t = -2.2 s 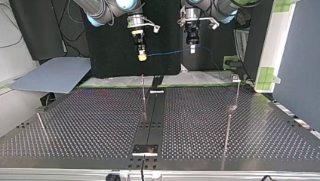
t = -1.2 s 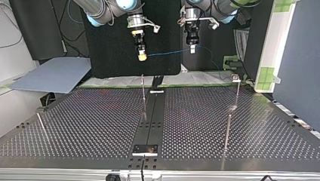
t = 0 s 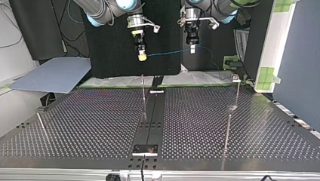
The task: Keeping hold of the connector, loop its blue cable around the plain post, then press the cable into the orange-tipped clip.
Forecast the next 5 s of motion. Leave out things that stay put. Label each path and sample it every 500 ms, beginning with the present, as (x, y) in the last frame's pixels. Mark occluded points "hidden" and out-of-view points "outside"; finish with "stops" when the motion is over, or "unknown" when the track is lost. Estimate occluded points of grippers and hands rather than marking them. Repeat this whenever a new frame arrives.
robot's left gripper: (193, 52) (193, 52) (193, 52) (193, 52) (193, 52) (193, 52) (193, 52) (194, 52) (201, 47) (202, 48) (206, 60)
robot's right gripper: (143, 58) (143, 57) (143, 57) (143, 57) (143, 58) (143, 57) (143, 58) (144, 56) (148, 47) (147, 48) (146, 60)

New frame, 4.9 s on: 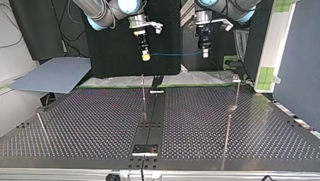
blue cable with connector: (196, 56) (195, 70) (200, 81) (204, 93) (211, 103) (217, 110) (220, 115) (216, 115) (212, 114) (209, 113) (209, 110)
robot's left gripper: (206, 57) (209, 72) (217, 85) (234, 99) (242, 115) (261, 134) (269, 140) (261, 141) (249, 135) (242, 133) (242, 131)
robot's right gripper: (147, 57) (143, 74) (136, 89) (142, 98) (146, 108) (146, 113) (149, 119) (149, 120) (149, 117) (153, 107) (157, 97)

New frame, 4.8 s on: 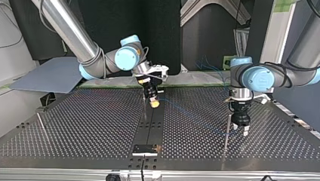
blue cable with connector: (209, 111) (208, 108) (206, 106) (204, 104) (202, 103) (199, 101) (197, 99) (197, 101) (196, 101) stops
robot's left gripper: (242, 132) (239, 129) (236, 126) stops
robot's right gripper: (155, 102) (157, 89) (153, 80) (152, 69) (147, 65) (142, 57) (139, 47) (133, 50) (131, 47) (130, 51) (128, 61)

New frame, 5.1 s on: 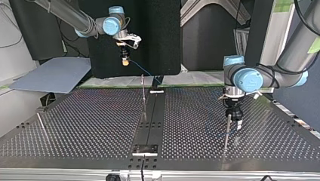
robot's left gripper: (235, 126) (235, 126) (235, 125) (235, 125) (233, 124) (236, 119) (232, 117) (238, 117) (236, 113) (238, 110) (238, 104)
robot's right gripper: (127, 62) (122, 70) (124, 67) (125, 65) (127, 64) (127, 63) stops

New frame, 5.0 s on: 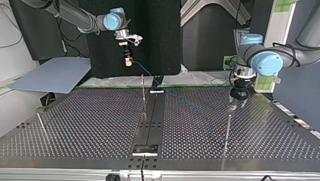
robot's left gripper: (238, 104) (234, 100) (230, 95) (228, 92) (226, 92) (226, 97) (223, 95) (222, 90) (223, 85) (223, 81) (225, 89)

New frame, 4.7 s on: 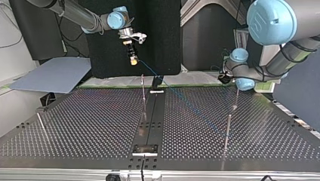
robot's left gripper: (223, 83) (229, 94) (235, 91) (247, 92) (243, 95) (236, 92) (226, 86) (221, 83) (221, 79) (231, 81) (246, 89)

